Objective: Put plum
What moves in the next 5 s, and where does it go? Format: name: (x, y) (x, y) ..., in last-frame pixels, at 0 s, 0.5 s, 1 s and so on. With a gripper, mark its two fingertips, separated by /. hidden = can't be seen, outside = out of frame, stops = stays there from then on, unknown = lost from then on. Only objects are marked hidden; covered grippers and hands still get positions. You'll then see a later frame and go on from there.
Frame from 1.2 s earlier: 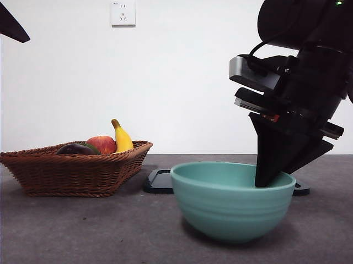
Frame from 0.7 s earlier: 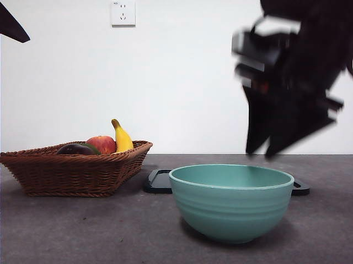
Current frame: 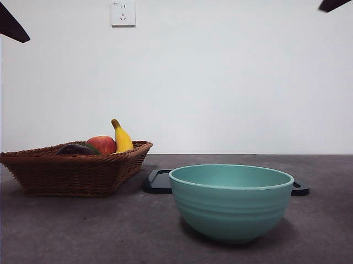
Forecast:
left gripper: (26, 41)/(26, 41) (33, 28)/(35, 25) (39, 17)/(42, 13) (39, 17)/(42, 13) outside outside outside outside outside outside outside

